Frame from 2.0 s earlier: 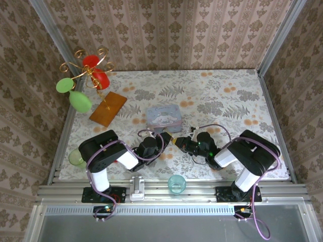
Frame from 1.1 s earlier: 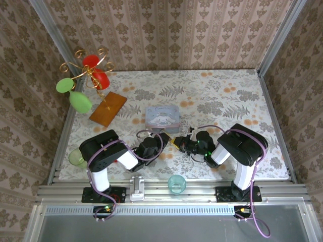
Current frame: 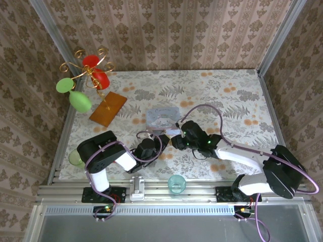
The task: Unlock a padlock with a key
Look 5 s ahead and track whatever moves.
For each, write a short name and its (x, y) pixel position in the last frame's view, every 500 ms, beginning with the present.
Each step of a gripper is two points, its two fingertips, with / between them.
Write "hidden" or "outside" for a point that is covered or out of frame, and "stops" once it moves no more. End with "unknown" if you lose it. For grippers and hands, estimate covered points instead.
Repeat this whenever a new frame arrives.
robot's left gripper: (170, 137)/(171, 136) (170, 137)/(171, 136) (169, 137)/(170, 136) (169, 137)/(170, 136) (169, 137)/(169, 136) (171, 137)/(171, 136) (171, 138)/(172, 136) (164, 140)/(165, 139) (169, 124)/(175, 123) (168, 135)/(171, 135) (166, 138)/(170, 138)
robot's right gripper: (172, 139)/(177, 137) (169, 150)/(174, 146) (166, 147)/(169, 143) (166, 147)/(170, 143) (168, 144)/(169, 143) (170, 145)/(171, 144) (172, 145)/(173, 145) (174, 146)/(175, 146) stops

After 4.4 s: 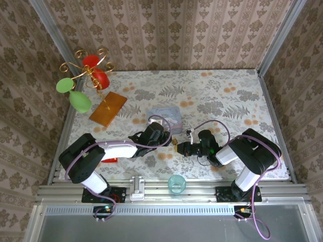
robot's left gripper: (168, 135)/(172, 134) (166, 138)/(170, 138) (165, 139)/(169, 139) (156, 126)/(162, 126) (141, 132)/(148, 131) (140, 131)/(146, 131) (141, 128)/(148, 128) (158, 113)/(165, 115) stops
robot's right gripper: (174, 147)/(175, 147) (174, 148)/(175, 148) (177, 146)/(181, 146) (172, 142)/(180, 141) (168, 144)/(177, 143) (167, 145)/(175, 143) (168, 144)/(173, 143) (169, 144)/(173, 143) (168, 141)/(172, 142) (165, 136)/(169, 138) (168, 131)/(171, 132)

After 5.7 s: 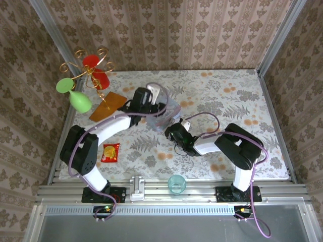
light blue tin box: (161, 113) (161, 113) (163, 113) (164, 114) (166, 115) (167, 117) (168, 119) stops
brass padlock: hidden hidden hidden hidden hidden hidden hidden (194, 135) (200, 138) (204, 137) (206, 136)
robot's left gripper: (156, 100)/(165, 104) (162, 93)/(174, 96) (167, 92)/(178, 96) (168, 93)/(177, 96) (170, 95)/(178, 98) (171, 96)/(179, 100) (174, 98)/(182, 103) (181, 101)/(188, 106) (176, 101)/(184, 107) (169, 99)/(178, 106) (155, 96)/(166, 103)
robot's right gripper: (167, 130)/(170, 131) (166, 129)/(169, 131) (167, 129)/(169, 131) (168, 128)/(171, 130) (174, 126)/(177, 128) (178, 125)/(180, 127) (184, 126)/(187, 127) (192, 134)/(196, 134) (199, 140)/(203, 140) (201, 140)/(209, 139) (203, 134)/(211, 133)

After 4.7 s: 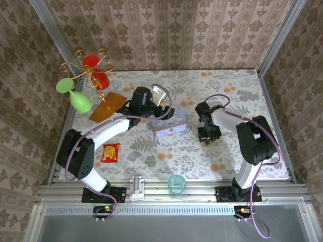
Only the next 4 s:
robot's left gripper: (165, 100)/(175, 107) (153, 101)/(165, 107) (153, 121)/(167, 128) (144, 129)/(159, 135) (142, 125)/(157, 130) (105, 114)/(124, 115) (97, 112)/(115, 112) stops
robot's right gripper: (203, 140)/(211, 138) (204, 135)/(212, 134) (202, 138)/(209, 137) (203, 139)/(211, 137) (200, 127)/(215, 126) (219, 117)/(238, 119) (223, 111)/(241, 113) (220, 110)/(237, 112) (216, 112)/(233, 112)

